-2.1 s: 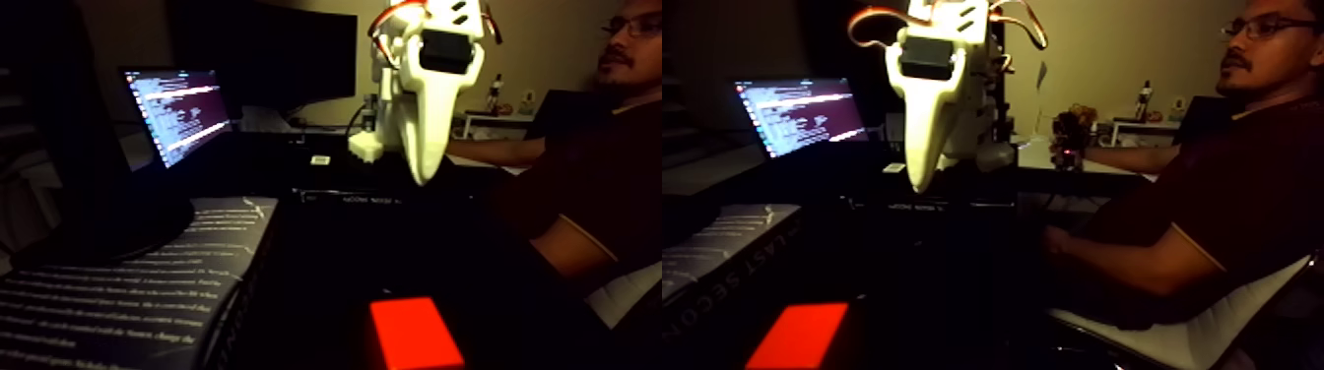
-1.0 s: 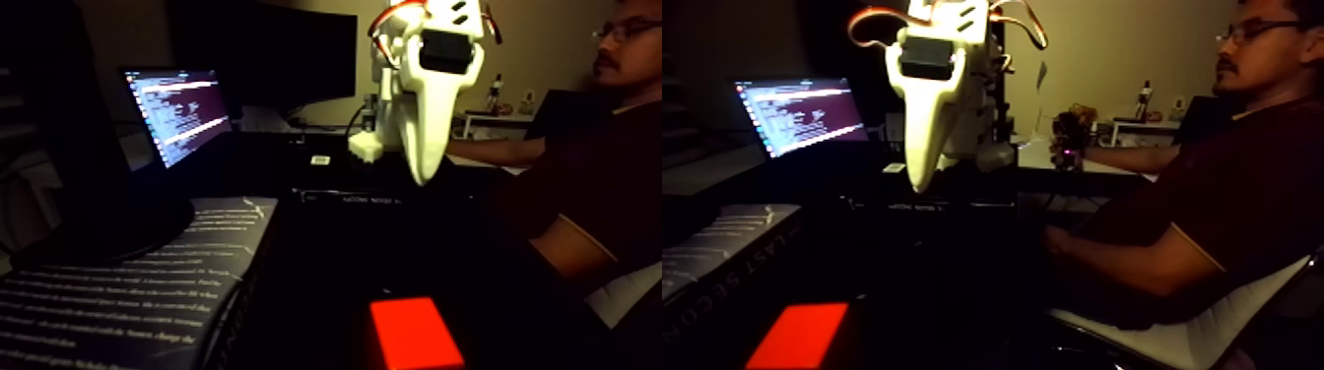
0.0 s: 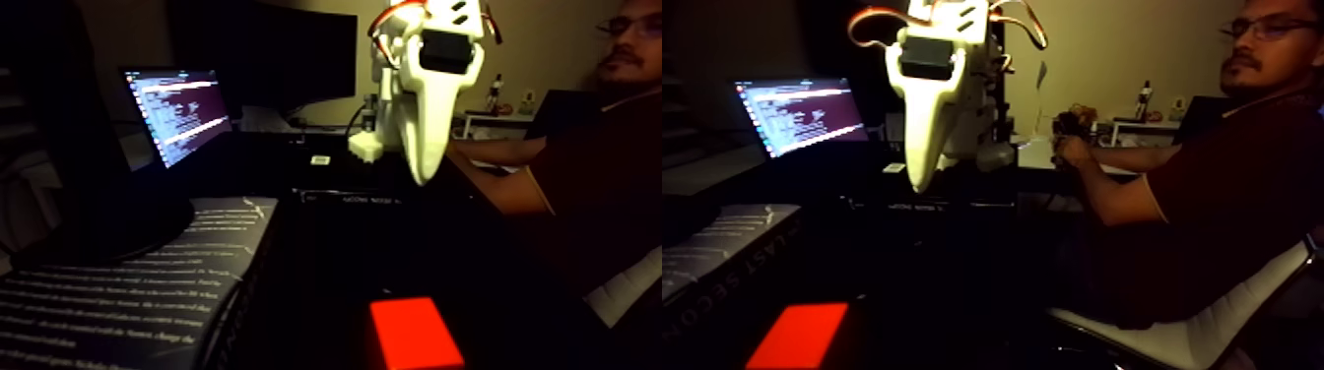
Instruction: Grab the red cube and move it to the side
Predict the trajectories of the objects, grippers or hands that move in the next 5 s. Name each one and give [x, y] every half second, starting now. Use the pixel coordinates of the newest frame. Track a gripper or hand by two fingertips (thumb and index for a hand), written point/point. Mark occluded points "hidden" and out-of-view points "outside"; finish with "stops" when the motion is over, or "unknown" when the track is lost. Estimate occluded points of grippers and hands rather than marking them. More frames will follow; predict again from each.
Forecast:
white robot gripper: [422, 184]/[418, 176] [420, 180]/[416, 172] [449, 143]/[437, 143] [459, 156]/[437, 154] [474, 252]/[431, 218] [479, 291]/[425, 234] [463, 317]/[416, 248] [456, 345]/[410, 262] [476, 368]/[410, 277] [480, 368]/[409, 289] [459, 368]/[405, 307]

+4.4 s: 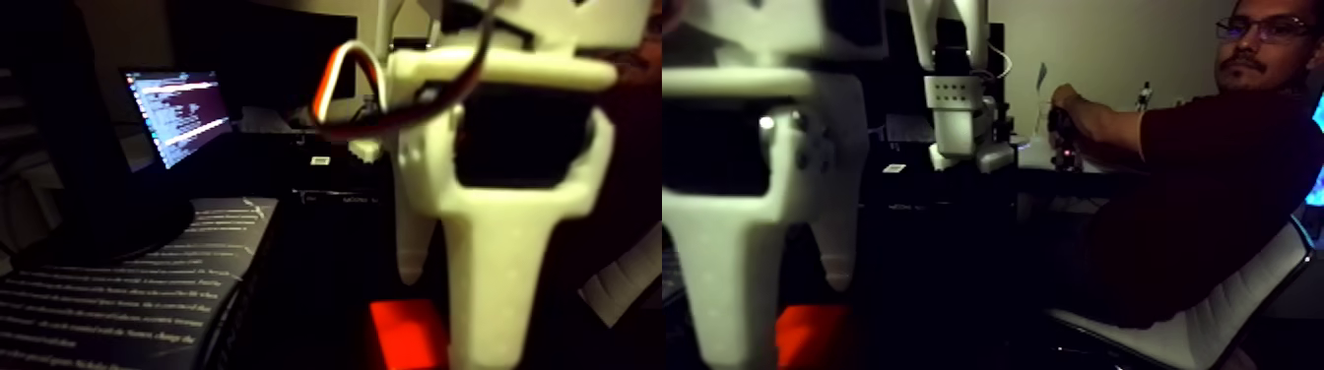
red cube: [416, 337] [414, 335] [413, 333] [412, 331] [373, 263] [334, 196] [296, 128] [220, 164] [211, 195] [213, 203] [211, 207]
white robot gripper: [484, 368]/[410, 285] [463, 368]/[406, 303] [443, 368]/[401, 321] [422, 368]/[397, 339] [378, 289]/[365, 267] [334, 207]/[334, 194] [290, 126]/[302, 122] [202, 169]/[230, 155] [192, 206]/[220, 184] [199, 215]/[223, 194] [186, 242]/[223, 194]

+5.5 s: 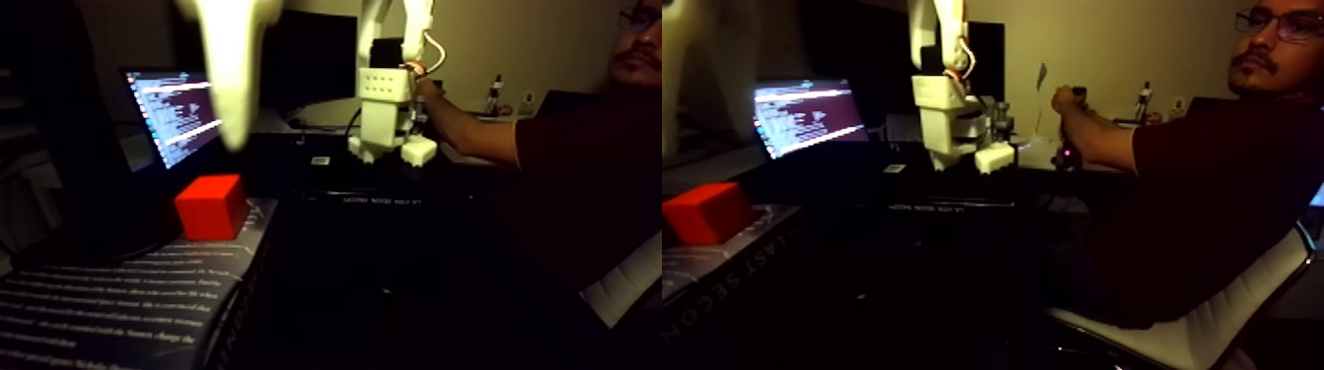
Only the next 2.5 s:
white robot gripper: [234, 149]/[246, 128] [413, 85]/[403, 89] [472, 151]/[459, 146] [456, 188]/[449, 178] stops
person's left hand: [428, 85]/[416, 83] [439, 99]/[426, 98] [447, 130]/[434, 129] [453, 155]/[441, 153] outside outside

